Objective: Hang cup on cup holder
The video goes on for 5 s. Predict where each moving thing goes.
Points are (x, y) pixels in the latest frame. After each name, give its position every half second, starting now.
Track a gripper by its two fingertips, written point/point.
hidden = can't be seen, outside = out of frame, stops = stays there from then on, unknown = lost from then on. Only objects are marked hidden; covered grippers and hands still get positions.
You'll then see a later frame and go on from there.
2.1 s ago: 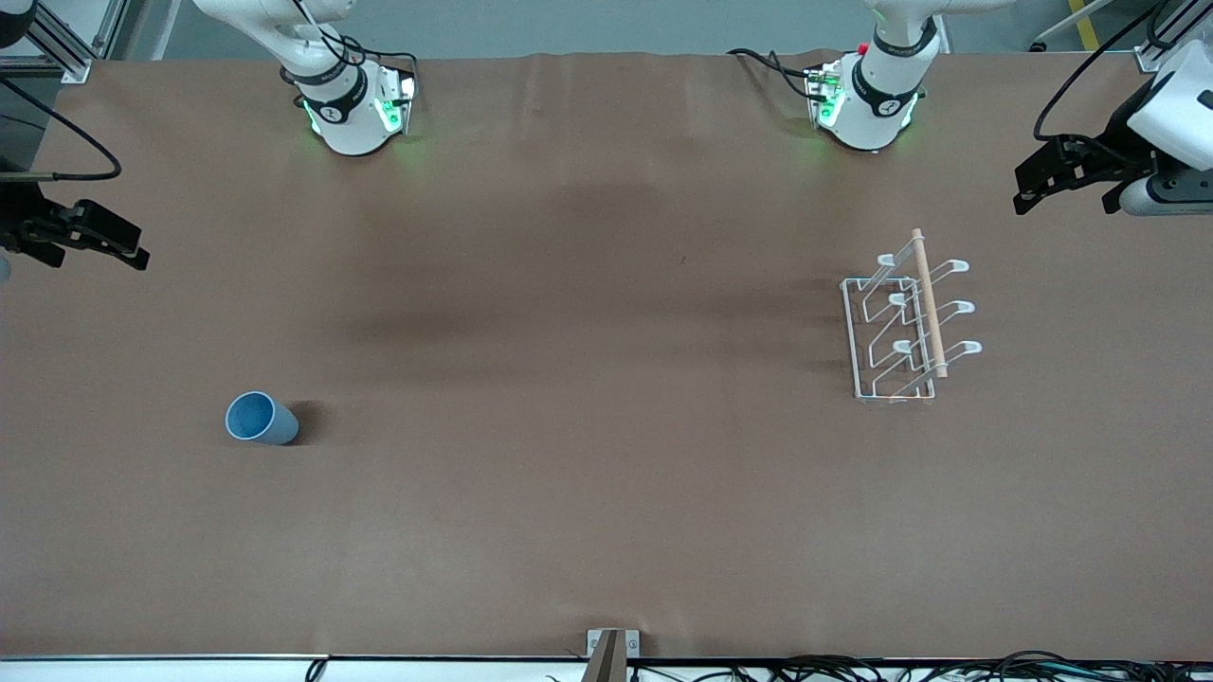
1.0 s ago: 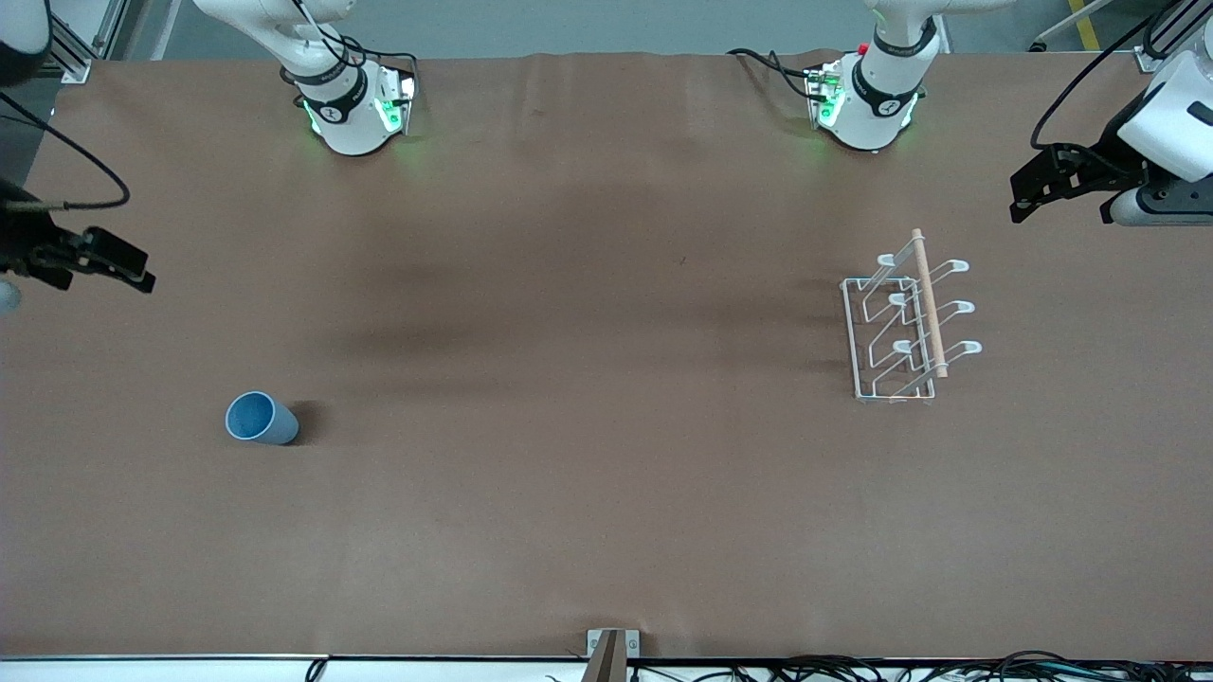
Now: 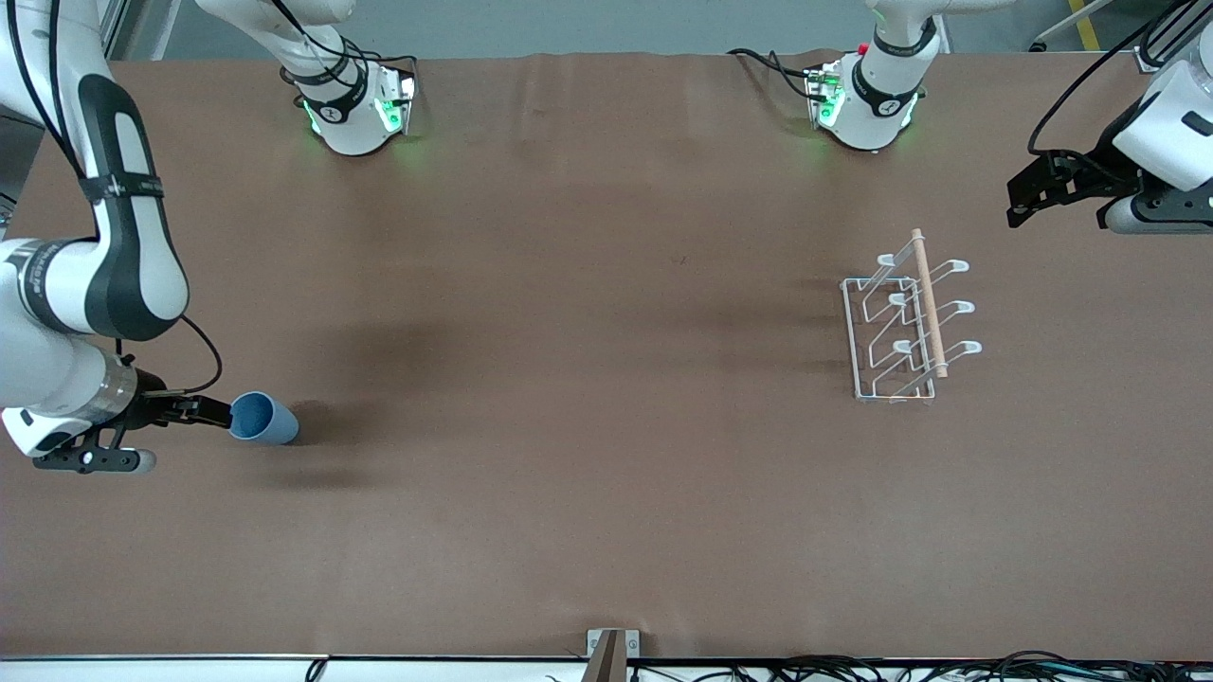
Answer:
blue cup: (262, 419) (262, 419) (262, 419) (262, 419) (303, 391) (352, 359) (439, 326) (494, 292) (523, 254) (527, 231) (526, 225)
robot's left gripper: (1013, 221)/(1096, 222) (1013, 222)/(1096, 222) (1012, 223)/(1094, 224) (1012, 224)/(1095, 224) (1012, 224)/(1094, 224) (962, 222)/(1044, 229) (808, 228)/(884, 255) (678, 208)/(741, 249) (570, 181)/(625, 233) (519, 188)/(570, 242) (508, 197)/(554, 249)
robot's right gripper: (165, 419)/(223, 421) (188, 418)/(240, 419) (210, 415)/(257, 416) (234, 417)/(242, 417) (224, 404)/(227, 404) (310, 362)/(313, 361) (422, 329)/(423, 329) (483, 289)/(484, 289) (511, 258)/(511, 257) (514, 232)/(514, 231) (518, 229)/(518, 228)

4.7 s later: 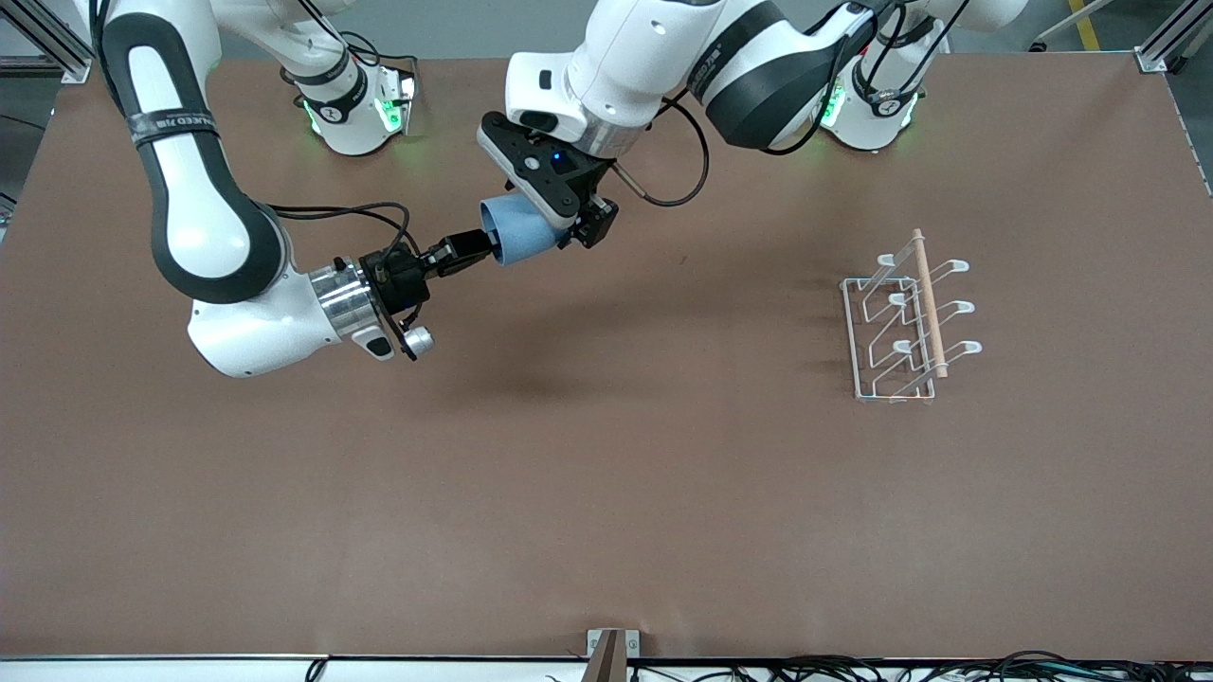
blue cup: (527, 225) (525, 225) (542, 233) (598, 227) (741, 238) (849, 263) (928, 288) (919, 310) (907, 326) (898, 339) (889, 354)
robot's left gripper: (510, 189)/(559, 243) (509, 208)/(550, 256) (524, 222)/(559, 264) (598, 213)/(633, 249) (737, 219)/(777, 249) (897, 250)/(935, 288) (938, 265)/(961, 308) (944, 285)/(961, 329) (927, 302)/(941, 345) (919, 313)/(932, 354) (915, 315)/(936, 363)
robot's right gripper: (516, 230)/(517, 229) (517, 231)/(518, 230) (516, 234)/(518, 230) (465, 280)/(483, 266) (343, 342)/(380, 329) (194, 358)/(241, 347) (116, 366)/(182, 348) (87, 308)/(163, 305) (70, 275)/(148, 274) (61, 275)/(138, 275) (64, 268)/(140, 267)

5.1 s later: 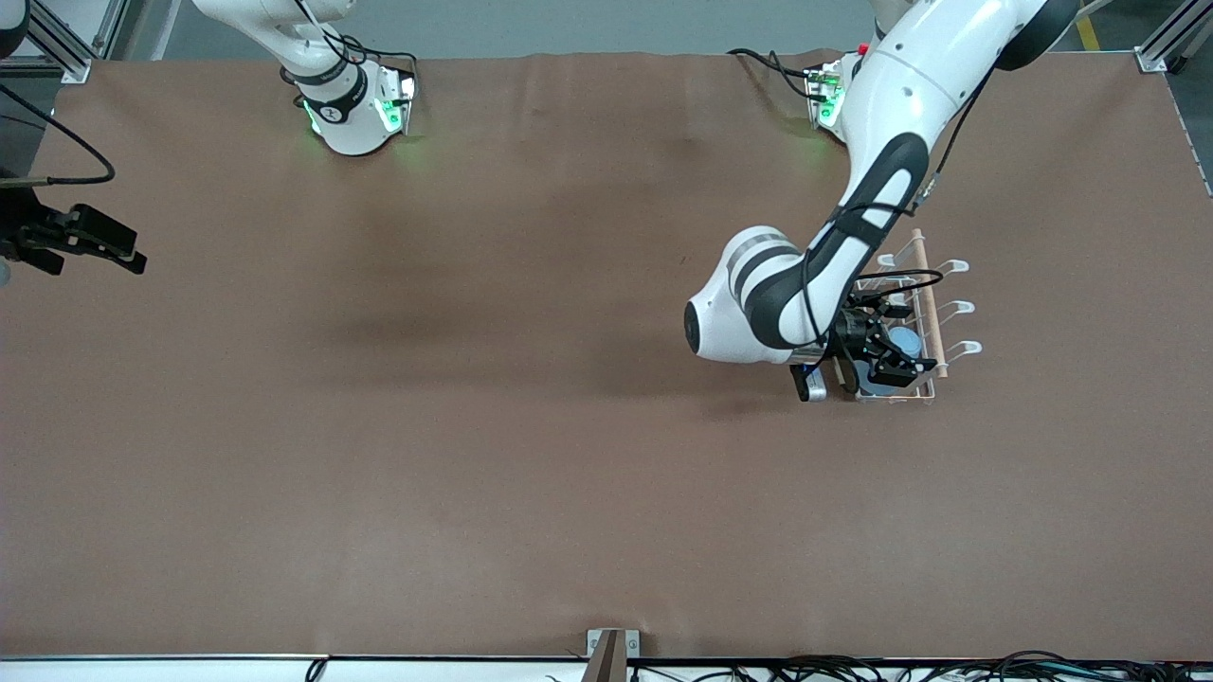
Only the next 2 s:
robot's left gripper: (910, 313)/(935, 361) (916, 279)/(976, 318) (982, 254)/(1076, 273) (996, 261)/(1088, 267) (1039, 212)/(1125, 210)

